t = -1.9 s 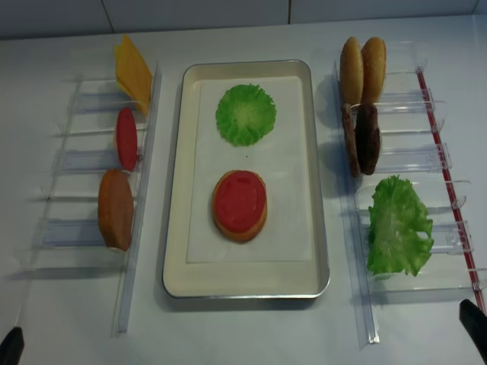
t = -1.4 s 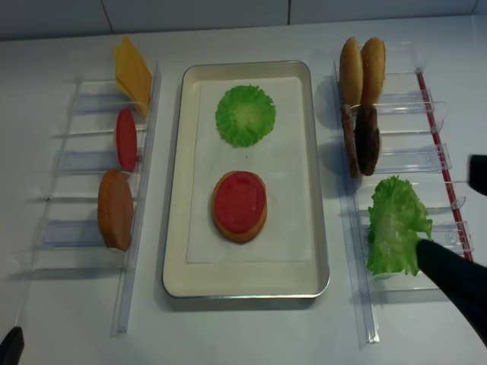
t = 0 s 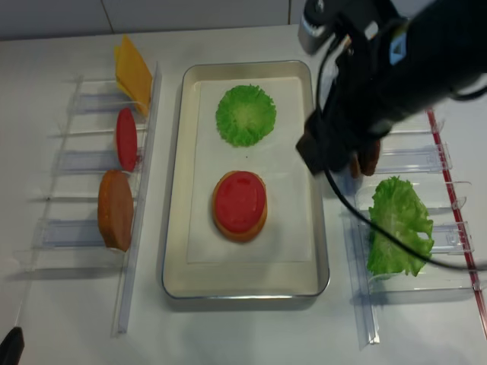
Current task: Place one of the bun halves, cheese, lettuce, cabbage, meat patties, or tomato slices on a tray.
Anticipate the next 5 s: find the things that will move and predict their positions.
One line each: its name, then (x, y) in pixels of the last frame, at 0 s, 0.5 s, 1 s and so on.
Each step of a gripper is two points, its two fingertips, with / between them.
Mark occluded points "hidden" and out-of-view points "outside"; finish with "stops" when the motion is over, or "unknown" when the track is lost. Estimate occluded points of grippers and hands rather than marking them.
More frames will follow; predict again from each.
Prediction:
brown meat patty: (350, 141) (350, 141) (350, 141) (350, 141) (350, 141) (352, 141) (342, 134) (328, 140) (311, 159) (294, 177) (264, 185)
right gripper: (315, 169)/(352, 152) (324, 140)/(360, 127) (322, 134)/(361, 124) (321, 140)/(361, 132) (333, 136)/(358, 132) (341, 134)/(355, 132) (333, 122)/(347, 120) (321, 125)/(334, 124) (308, 142)/(318, 144) (295, 160)/(302, 163) (269, 165)/(275, 171)

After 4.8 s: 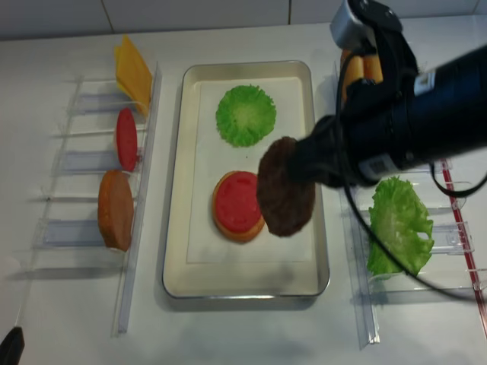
brown meat patty: (285, 186) (241, 189) (232, 186) (234, 191) (238, 185) (239, 184) (240, 188) (241, 192) stops
right gripper: (288, 169)/(294, 173) (247, 169)/(253, 175) (239, 167)/(243, 173) (241, 171)/(246, 178) (246, 165)/(250, 172) (247, 163)/(252, 170) (246, 167)/(252, 176) (247, 175)/(254, 184) (259, 176)/(265, 183) (277, 127)/(283, 134) (311, 51)/(320, 57)

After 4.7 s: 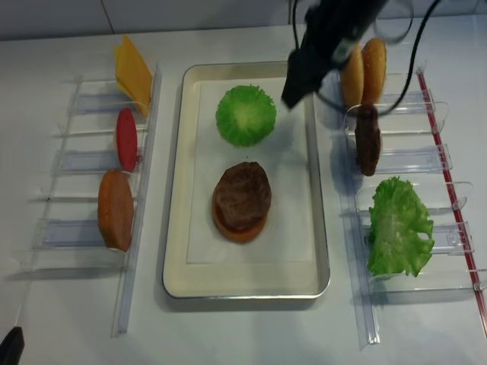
right gripper: (284, 98)/(290, 106) (327, 24)/(337, 30) (390, 61)/(407, 59) (465, 221)/(477, 210) outside outside outside outside outside outside outside

